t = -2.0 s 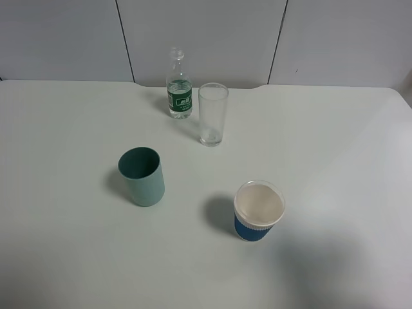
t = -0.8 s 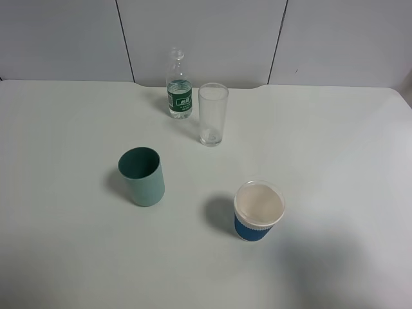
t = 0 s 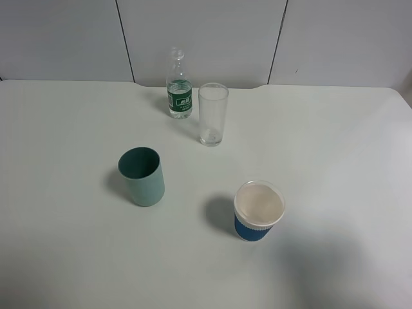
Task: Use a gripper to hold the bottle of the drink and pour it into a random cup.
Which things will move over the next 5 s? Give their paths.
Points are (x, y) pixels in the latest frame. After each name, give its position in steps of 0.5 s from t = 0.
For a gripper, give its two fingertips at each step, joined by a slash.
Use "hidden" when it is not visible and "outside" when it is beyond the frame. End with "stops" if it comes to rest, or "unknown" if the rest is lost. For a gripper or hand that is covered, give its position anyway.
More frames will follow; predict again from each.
gripper: outside outside outside outside outside (28, 115)/(2, 94) (72, 115)/(23, 93) (97, 110)/(54, 87) (118, 104)/(78, 83) (138, 100)/(102, 79) (157, 99)/(124, 78)

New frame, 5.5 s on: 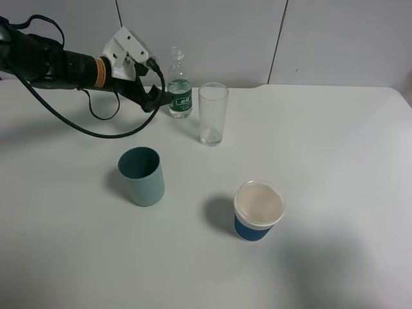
clear plastic water bottle with green label: (179, 88) (179, 88) (179, 88) (181, 88) (185, 88) (188, 87) (180, 50) (160, 31) (115, 47) (69, 64) (61, 87)
gripper: (175, 97)/(145, 77) (181, 105)/(153, 85) (191, 104)/(165, 85) (199, 101)/(175, 84) (200, 100)/(181, 86) (201, 97)/(186, 86) (198, 60)/(179, 51) (180, 36)/(158, 28) (138, 56)/(109, 47) (95, 76)/(61, 66) (82, 100)/(50, 82)

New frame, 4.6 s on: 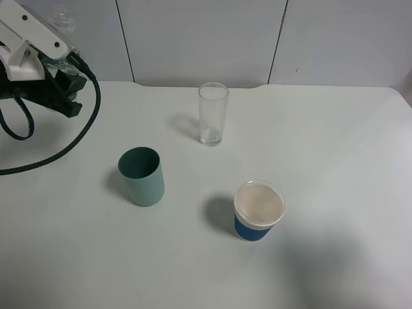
clear plastic water bottle with green label: (60, 67) (61, 90) (63, 103) (66, 109) (65, 115) stops
gripper: (86, 80)/(51, 70) (81, 104)/(50, 85) (77, 119)/(53, 89) (73, 126)/(59, 89) (70, 132)/(61, 94) (70, 132)/(60, 95) (69, 132)/(60, 95) (68, 134)/(63, 96) (69, 133)/(66, 96) stops

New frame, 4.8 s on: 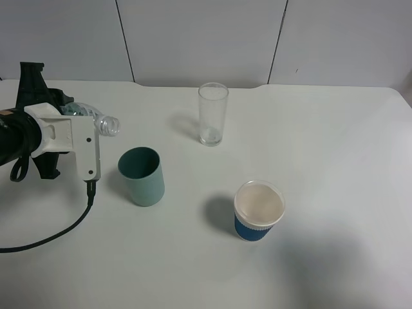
gripper: (69, 132)/(67, 95) (67, 130)/(66, 94) (67, 130)/(67, 94) (67, 129)/(68, 93) (67, 129)/(69, 93) (67, 128)/(69, 93) (67, 128)/(70, 92) (66, 127)/(71, 92) (66, 125)/(71, 90) stops

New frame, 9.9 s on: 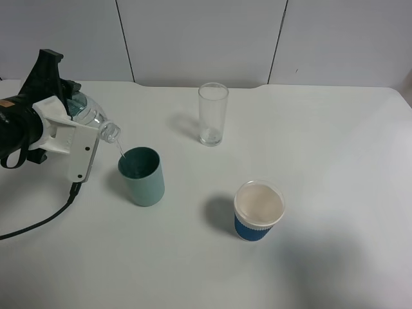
clear plastic water bottle with green label: (71, 103) (71, 102) (73, 102) (75, 101) (76, 101) (77, 101) (78, 100) (79, 100) (82, 99) (86, 100) (88, 100)
gripper: (65, 117)/(77, 84) (65, 117)/(76, 84) (66, 116)/(78, 84) (66, 114)/(82, 82) (66, 113)/(84, 82) (66, 112)/(86, 82) (67, 111)/(87, 81) (67, 109)/(89, 80) (69, 108)/(92, 79) (73, 108)/(97, 80) (75, 108)/(99, 80)

